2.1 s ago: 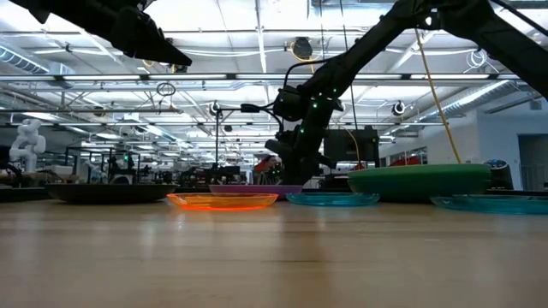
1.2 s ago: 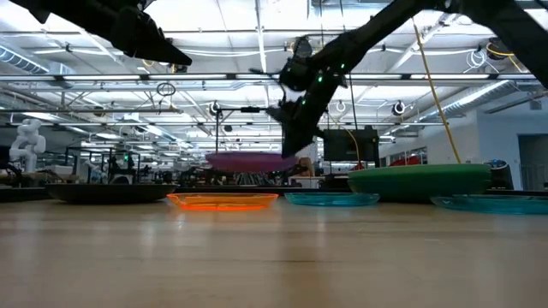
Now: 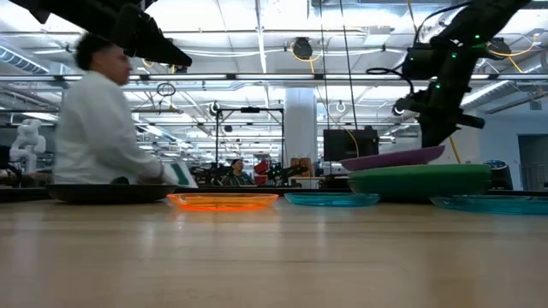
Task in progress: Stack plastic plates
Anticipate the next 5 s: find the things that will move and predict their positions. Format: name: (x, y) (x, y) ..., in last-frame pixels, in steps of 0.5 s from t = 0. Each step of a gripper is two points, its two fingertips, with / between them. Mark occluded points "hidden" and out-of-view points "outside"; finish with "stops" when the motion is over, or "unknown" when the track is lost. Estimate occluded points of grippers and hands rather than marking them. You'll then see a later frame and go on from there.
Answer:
black plate: (111, 193) (111, 193) (111, 193) (111, 193) (111, 193) (111, 193) (111, 193) (113, 190) (132, 182) (147, 186) (193, 155)
translucent orange plate: (223, 201) (223, 201) (223, 201) (223, 201) (223, 201) (223, 201) (223, 201) (223, 201) (223, 201) (228, 187) (244, 202)
robot's left gripper: (192, 62)/(191, 61) (192, 62)/(191, 61) (191, 62)/(191, 61) (188, 67)/(190, 64) (162, 102)/(172, 100) (170, 139)/(172, 143) (161, 174)/(154, 180) (162, 189)/(155, 194) (163, 195)/(158, 199) (167, 182)/(167, 183) (191, 129)/(191, 129)
robot's right gripper: (423, 151)/(423, 151) (429, 152)/(430, 152) (424, 151)/(433, 153) (422, 148)/(431, 150) (407, 117)/(414, 121) (395, 114)/(400, 120) (391, 105)/(393, 112) (390, 99)/(391, 106) (390, 99)/(391, 105) (387, 95)/(388, 102) (387, 92)/(389, 99)

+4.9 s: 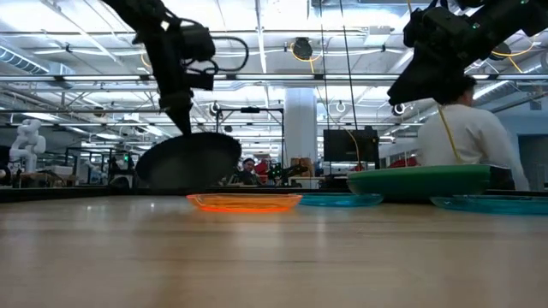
black plate: (188, 162) (213, 127) (241, 96) (242, 85) (252, 90) (257, 83) (262, 79) (270, 74) (272, 76) (284, 87) (346, 127)
robot's left gripper: (190, 137)/(190, 137) (200, 105)/(200, 105) (216, 76)/(216, 76) (212, 63)/(212, 63) (213, 68)/(214, 68) (218, 63)/(218, 63) (218, 62)/(219, 62) (226, 53)/(227, 53) (225, 51)/(230, 51) (213, 56)/(224, 59) (202, 59)/(213, 64)
robot's right gripper: (388, 92)/(389, 100) (382, 88)/(384, 95) (336, 83)/(339, 89) (320, 64)/(324, 75) (310, 64)/(317, 78) (307, 65)/(316, 78) (307, 61)/(315, 75) (308, 67)/(314, 75) (311, 72)/(312, 74) (321, 94)/(322, 96) (382, 120)/(383, 121)

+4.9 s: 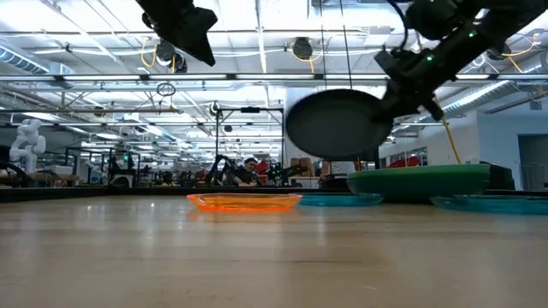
black plate: (339, 125) (390, 144) (398, 153) (405, 163) (411, 170) stops
robot's right gripper: (371, 118)/(372, 118) (423, 133)/(425, 134) (426, 135)/(435, 137) (429, 139)/(438, 142) (441, 144)/(451, 146) (413, 130)/(421, 135) (379, 81)/(383, 92) (376, 70)/(380, 84) (454, 120)/(461, 123) (469, 156)/(478, 157) (466, 190)/(476, 186)

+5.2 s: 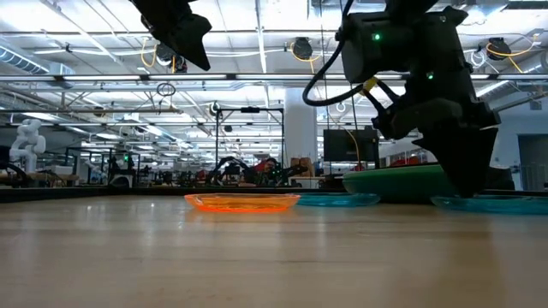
translucent teal plate: (500, 204) (498, 204) (495, 204) (493, 204) (482, 200) (445, 182) (420, 158) (389, 127) (369, 124) (369, 125) (380, 128)
robot's right gripper: (466, 195)/(476, 190) (466, 204)/(476, 197) (463, 202)/(467, 200) (465, 202)/(465, 202) (458, 191)/(458, 191) (418, 159)/(418, 159) (400, 120)/(400, 120) (384, 92)/(384, 92) (368, 95)/(368, 95) (372, 98)/(372, 98) (378, 108)/(378, 108)

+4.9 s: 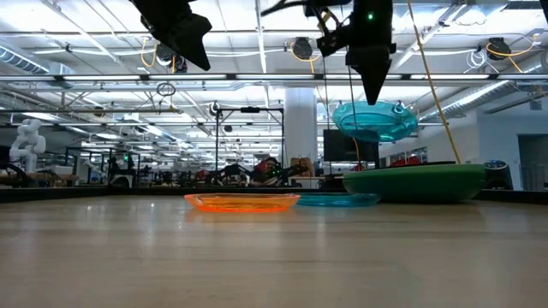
translucent teal plate: (375, 121) (391, 142) (391, 148) hidden hidden hidden hidden hidden hidden hidden hidden
robot's left gripper: (199, 62)/(208, 68) (199, 62)/(208, 69) (199, 62)/(208, 69) (199, 62)/(208, 69) (199, 62)/(208, 69) (198, 62)/(208, 69) (197, 63)/(206, 70) (194, 70)/(204, 74) (190, 67)/(201, 70) (186, 64)/(196, 66) (182, 64)/(192, 67)
robot's right gripper: (375, 103)/(375, 103) (387, 128)/(387, 128) (387, 137)/(387, 137) (385, 138)/(385, 138) (386, 140)/(388, 137) (389, 140)/(391, 136) (373, 142)/(376, 139) (344, 132)/(347, 129) (316, 116)/(318, 113) (293, 99)/(296, 98) (300, 128)/(301, 125)

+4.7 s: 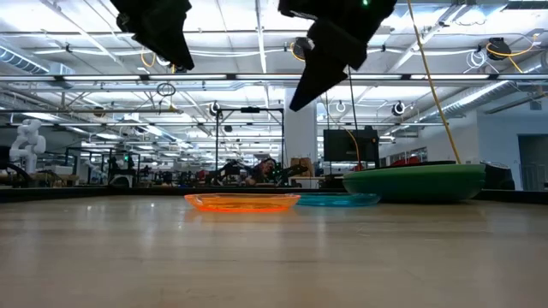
translucent orange plate: (242, 202) (242, 202) (242, 202) (242, 202) (242, 202) (242, 202) (242, 202) (242, 197) (241, 188) (238, 196) (235, 202)
robot's left gripper: (182, 65)/(192, 68) (180, 66)/(190, 68) (165, 99)/(174, 103) (172, 115)/(179, 118) (172, 116)/(179, 119) (174, 123)/(179, 127) stops
robot's right gripper: (293, 107)/(295, 105) (300, 140)/(301, 136) (292, 137)/(294, 134) (287, 134)/(289, 131) (286, 133)/(288, 131) (261, 121)/(262, 121) (254, 203)/(254, 201) (248, 191)/(249, 188) (249, 197)/(251, 191) (242, 184)/(244, 179) (244, 194)/(245, 190)

